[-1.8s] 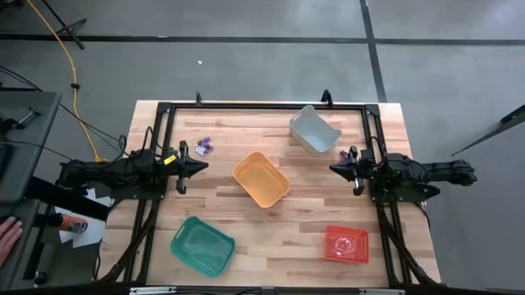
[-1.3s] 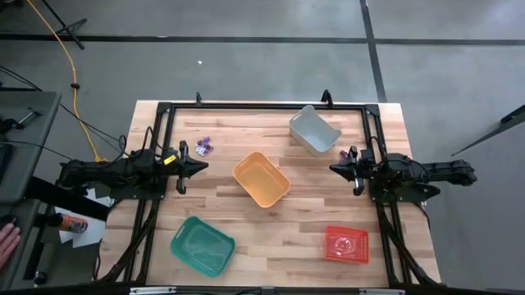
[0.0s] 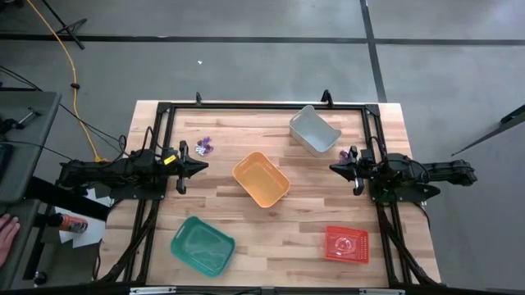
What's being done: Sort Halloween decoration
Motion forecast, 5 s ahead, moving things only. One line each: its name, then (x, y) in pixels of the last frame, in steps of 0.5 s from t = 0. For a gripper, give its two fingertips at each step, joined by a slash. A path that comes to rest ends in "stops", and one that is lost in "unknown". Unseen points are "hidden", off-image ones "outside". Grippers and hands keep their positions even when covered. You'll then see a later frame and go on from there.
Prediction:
robot's right gripper: (330, 167)/(330, 167) (330, 167)/(330, 167) (330, 167)/(330, 167) (330, 167)/(330, 167) (330, 167)/(330, 167) (330, 167)/(330, 167) (330, 167)/(330, 167) (330, 167)/(330, 167) (330, 167)/(330, 167) (330, 167)/(330, 167) (347, 134)/(347, 134)

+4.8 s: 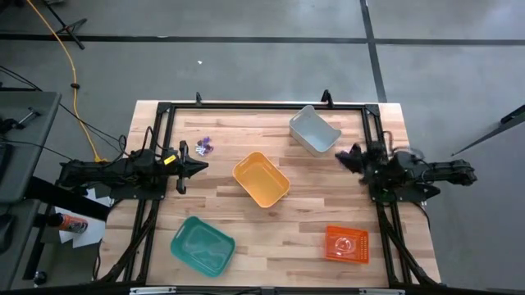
robot's right gripper: (336, 153)/(336, 153) (342, 132)/(343, 131) (346, 162)/(355, 158) (350, 164)/(356, 156) (354, 168)/(356, 159) (355, 168)/(355, 158) (351, 169)/(350, 160) (352, 171)/(351, 162) (353, 169)/(353, 163) stops

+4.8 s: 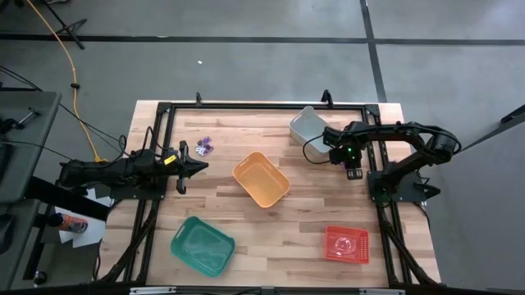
robot's left gripper: (208, 166)/(208, 166) (208, 166)/(208, 166) (208, 166)/(208, 166) (208, 166)/(208, 166) (201, 153)/(201, 153) (211, 130)/(211, 130) (237, 146)/(237, 146) (239, 131)/(239, 131) (238, 124)/(238, 124) (238, 129)/(238, 129) (238, 130)/(238, 130)
robot's right gripper: (353, 168)/(352, 166) (357, 168)/(357, 168) (352, 157)/(352, 157) (311, 146)/(311, 146) (289, 131)/(289, 131) (287, 128)/(287, 128) (286, 136)/(286, 136) (288, 120)/(288, 120) (320, 120)/(321, 120) (319, 138)/(320, 139) (320, 136)/(321, 137)

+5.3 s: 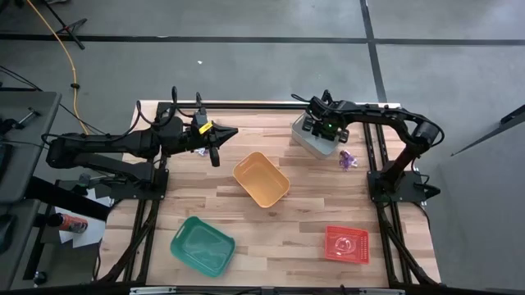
dark round bead: (206, 151) (206, 151) (206, 151) (206, 151) (206, 151) (206, 151) (206, 151) (204, 155) (202, 163) stops
robot's left gripper: (238, 130)/(238, 130) (231, 119)/(231, 119) (229, 112)/(229, 112) (239, 125)/(239, 125) (223, 111)/(226, 114) (206, 138)/(212, 141) (210, 141)/(217, 145) (207, 148)/(214, 151) stops
robot's right gripper: (317, 136)/(322, 138) (304, 105)/(311, 102) (293, 120)/(294, 119) (289, 124)/(289, 124) (289, 122)/(289, 122) (287, 127)/(287, 127) stops

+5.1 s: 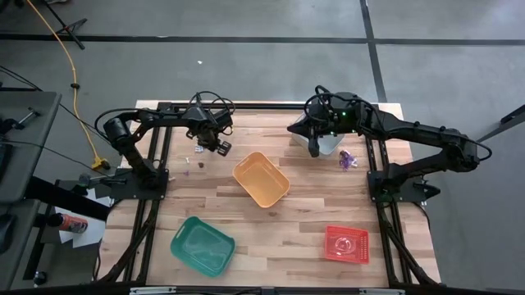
small dark charm: hidden hidden (242, 114) (244, 119) hidden hidden hidden (318, 136) stops
robot's left gripper: (211, 148)/(211, 148) (220, 135)/(220, 135) (237, 114)/(237, 114) (244, 119)/(244, 119) (285, 123)/(285, 123) (308, 126)/(308, 126) (303, 121)/(306, 126) (269, 111)/(272, 119) (216, 138)/(219, 146) (174, 175)/(178, 182) (174, 170)/(178, 177)
robot's right gripper: (289, 130)/(289, 130) (287, 127)/(287, 127) (285, 123)/(285, 123) (286, 122)/(286, 122) (310, 90)/(310, 90) (310, 91)/(310, 91) (311, 91)/(311, 91) (310, 92)/(310, 92) (309, 96)/(309, 96) stops

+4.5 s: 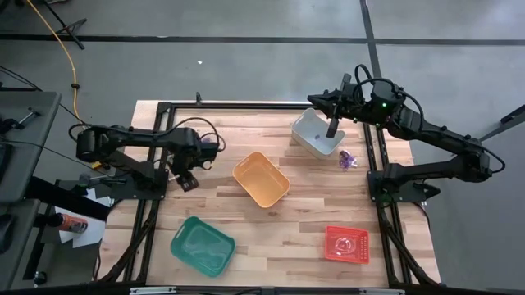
robot's left gripper: (174, 175)/(178, 182) (174, 170)/(178, 177) (167, 174)/(170, 182) (171, 175)/(174, 182) (171, 178)/(174, 185) (168, 181)/(171, 185) (169, 183)/(169, 183) (186, 179)/(186, 179) (197, 173)/(197, 173) (197, 177)/(200, 180) (195, 177)/(201, 181)

